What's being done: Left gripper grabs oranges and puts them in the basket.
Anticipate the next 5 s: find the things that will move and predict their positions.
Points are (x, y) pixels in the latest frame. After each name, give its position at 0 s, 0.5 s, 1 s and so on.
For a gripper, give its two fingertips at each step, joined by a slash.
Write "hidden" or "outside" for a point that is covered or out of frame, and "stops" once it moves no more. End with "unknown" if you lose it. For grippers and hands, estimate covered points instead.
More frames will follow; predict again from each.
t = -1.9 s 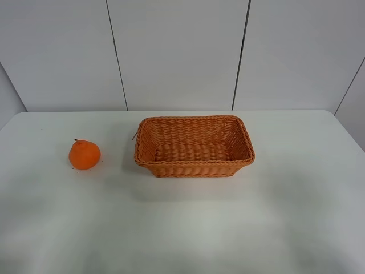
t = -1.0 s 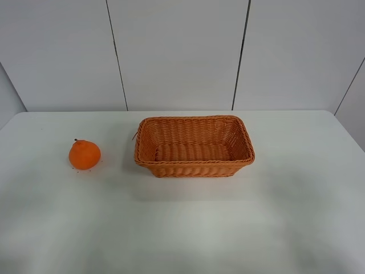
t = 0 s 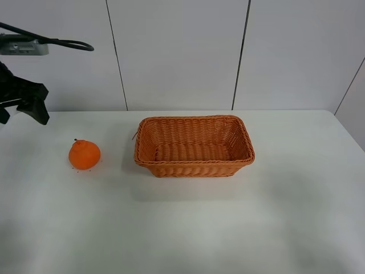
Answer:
orange with stem: (84, 155) (84, 155) (84, 155) (84, 155) (84, 154) (76, 131) (68, 100) (122, 105) (173, 118) (187, 141) (190, 145)
black left gripper: (5, 123)/(45, 124) (40, 128)/(72, 128) (61, 140)/(89, 140) (68, 148)/(91, 150) (74, 150)/(88, 156) (65, 127)/(79, 132) (55, 95)/(71, 100) (110, 100)/(124, 107) (163, 112)/(174, 120) (177, 135)/(188, 142) (174, 139)/(195, 147)

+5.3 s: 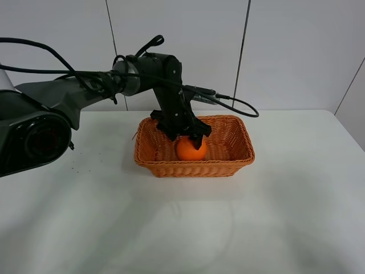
black left gripper: (173, 140)/(198, 150) (168, 114)/(194, 123) (140, 94)/(168, 101) (92, 89)/(119, 91) (59, 89)/(88, 89) (42, 96)/(74, 94) (23, 101)/(60, 99) outside outside outside outside

